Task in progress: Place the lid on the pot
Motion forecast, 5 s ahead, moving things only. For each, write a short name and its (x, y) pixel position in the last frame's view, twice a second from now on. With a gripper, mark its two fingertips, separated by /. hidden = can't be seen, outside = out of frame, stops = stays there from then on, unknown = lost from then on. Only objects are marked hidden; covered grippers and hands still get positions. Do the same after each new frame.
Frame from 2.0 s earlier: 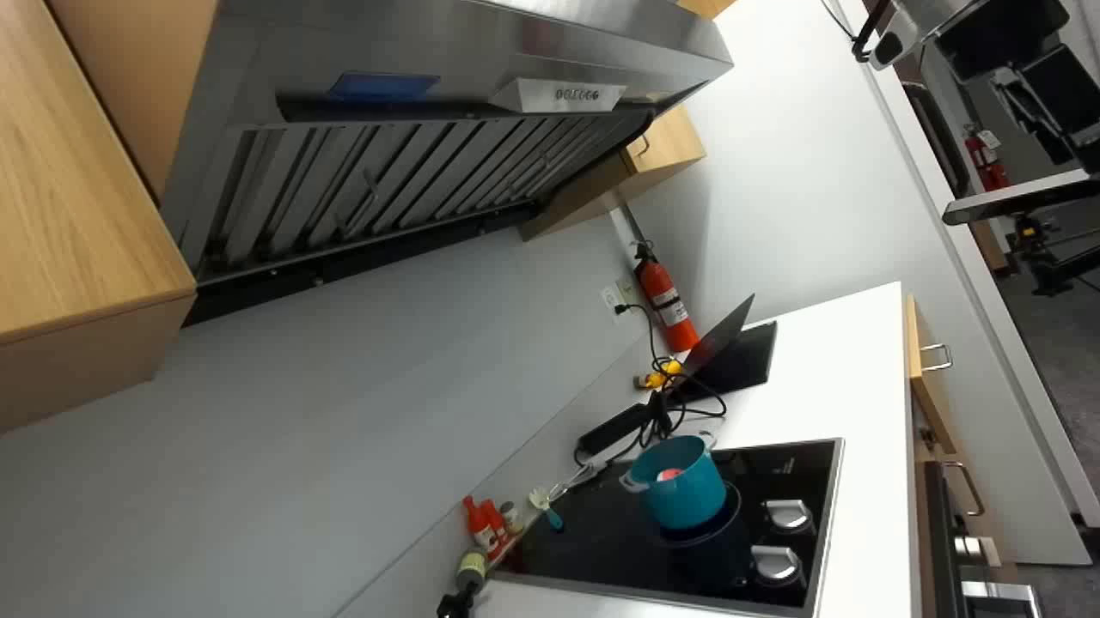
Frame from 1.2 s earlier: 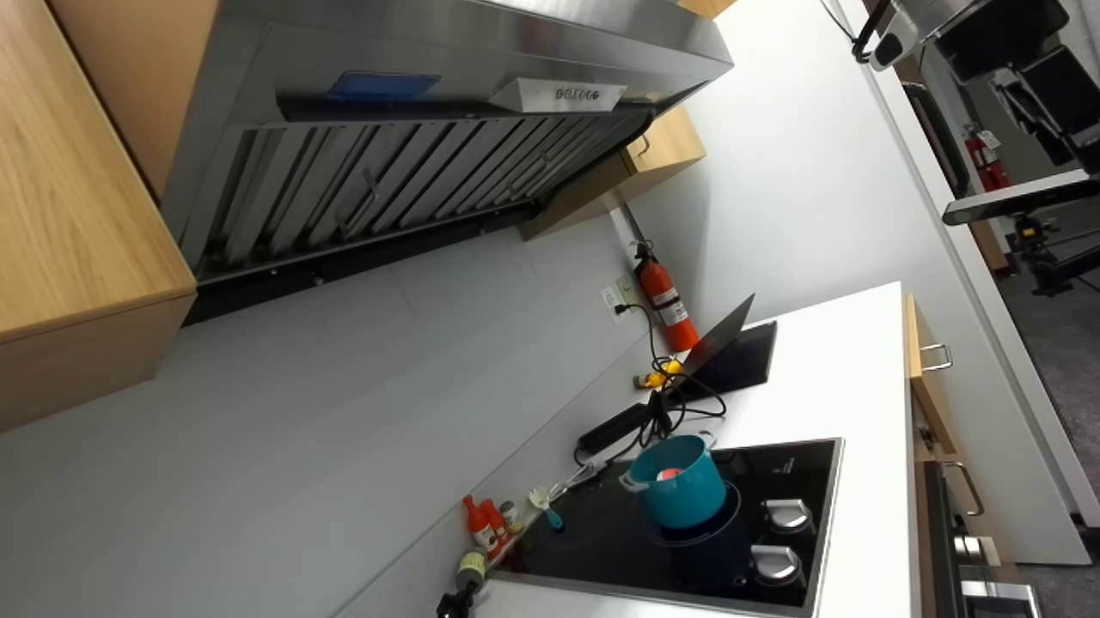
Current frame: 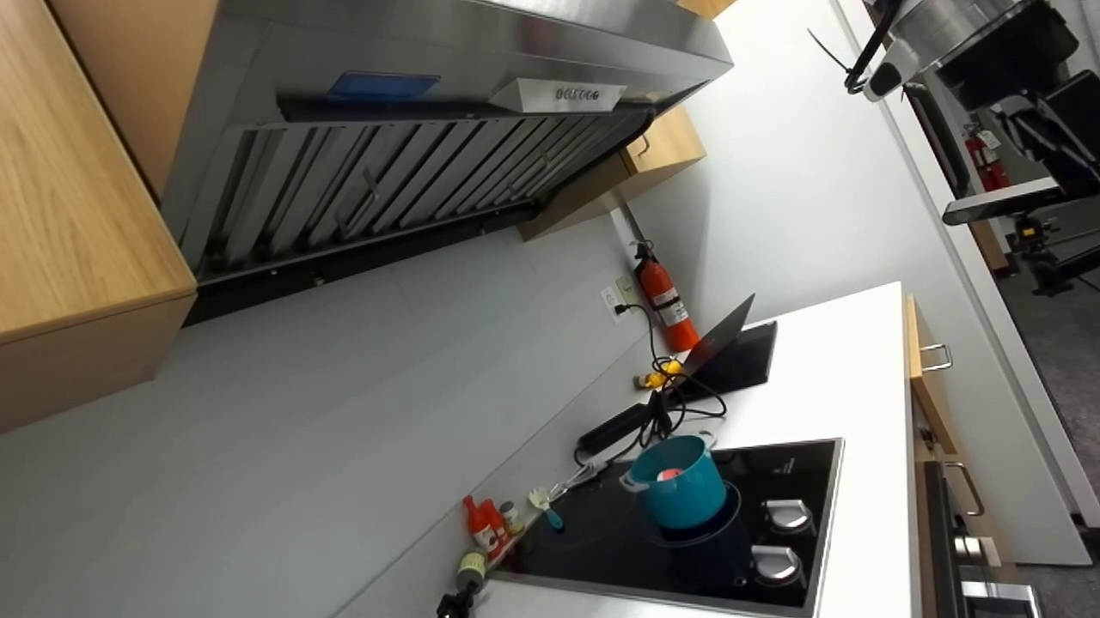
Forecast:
gripper: (1084, 182)/outside (1070, 233)/outside (1043, 301)/outside (998, 361)/outside (954, 384)/(1064, 428) (954, 384)/(1064, 428) (947, 403)/(1056, 453) (887, 452)/(983, 516) (833, 499)/(908, 574) (789, 556)/outside (743, 589)/outside

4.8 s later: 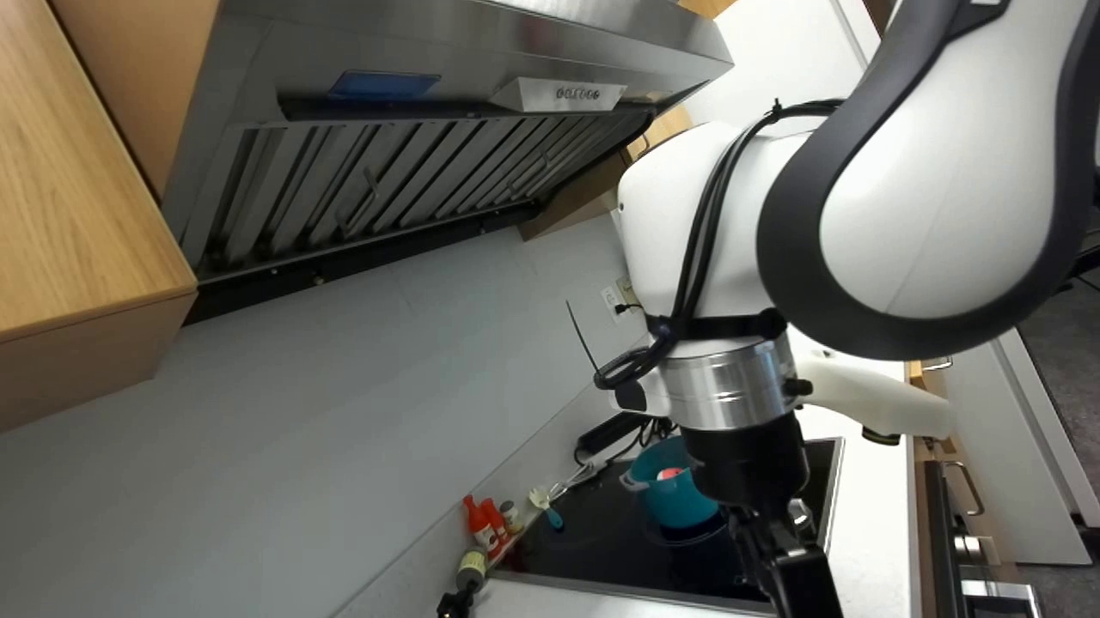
glass pot lid: hidden hidden hidden hidden hidden hidden hidden hidden (644, 613) (629, 563) (631, 505)
gripper: (763, 583)/outside (723, 591)/outside (715, 599)/outside (709, 605)/outside outside outside outside outside (657, 616)/outside (620, 548)/(618, 558) (631, 488)/(629, 495)

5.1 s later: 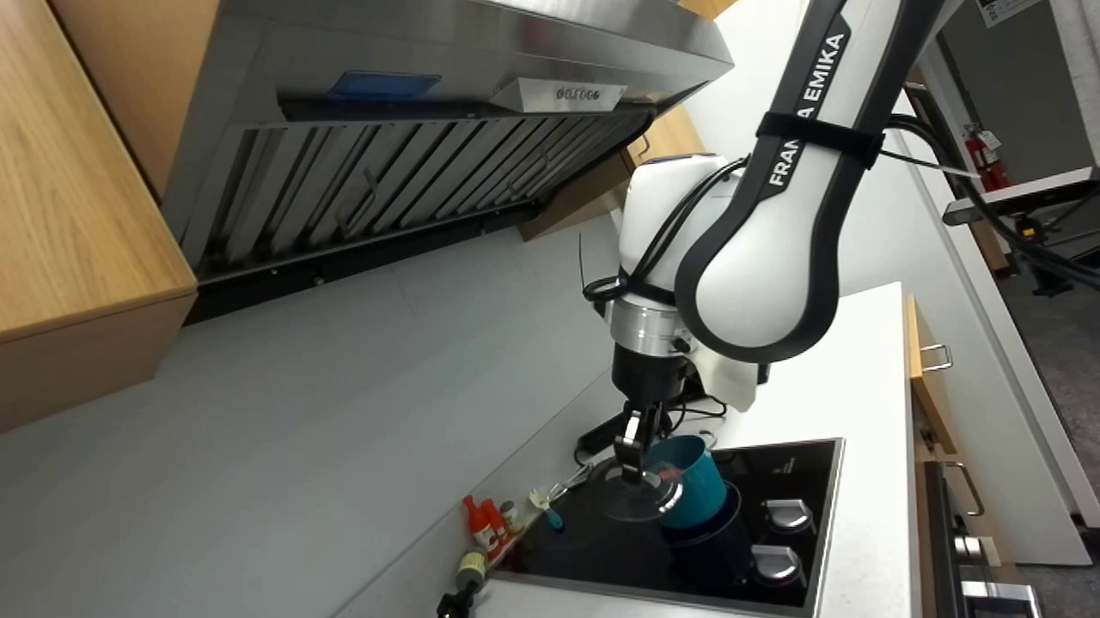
glass pot lid: (634, 491) (649, 462) (664, 456) (667, 456) (661, 456) (658, 448) (654, 445) (656, 448) (665, 452) stops
gripper: (635, 473)/(632, 481) (649, 447)/(647, 454) (667, 441)/(665, 448) (669, 443)/(666, 449) (664, 446)/(660, 452) (657, 433)/(653, 439) (652, 431)/(648, 437) (656, 438)/(653, 445) (664, 433)/(658, 443) (675, 423)/(656, 457) (675, 417)/(651, 460)

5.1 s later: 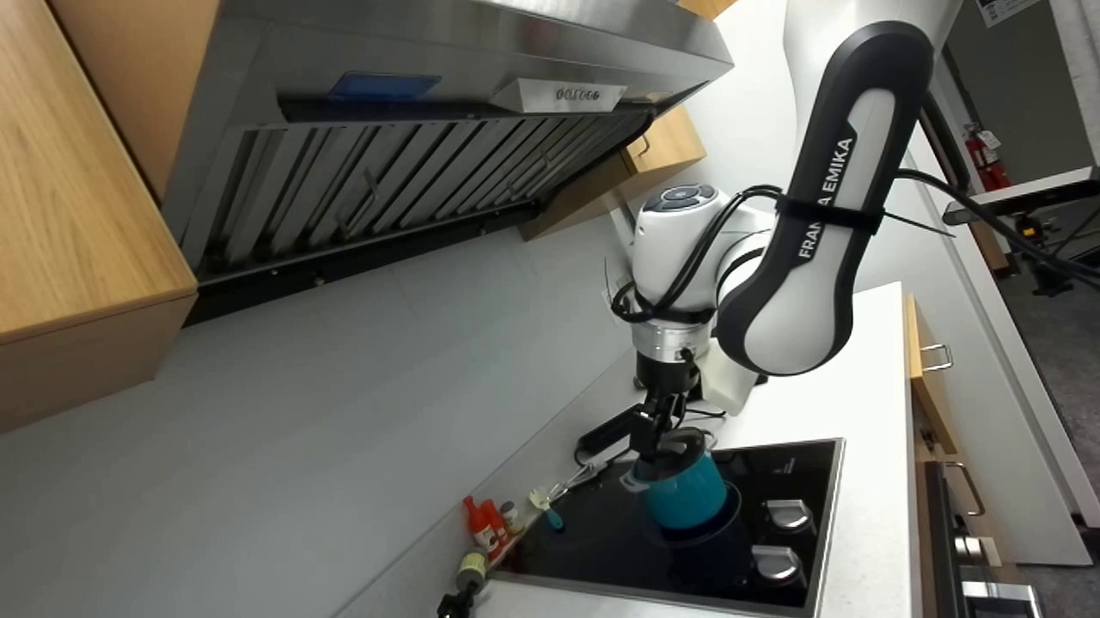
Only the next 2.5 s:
gripper: (674, 417)/(650, 460) (684, 418)/(661, 463) (696, 407)/(674, 454) (726, 410)/(704, 461) (788, 427)/(770, 485) (831, 409)/(812, 468)

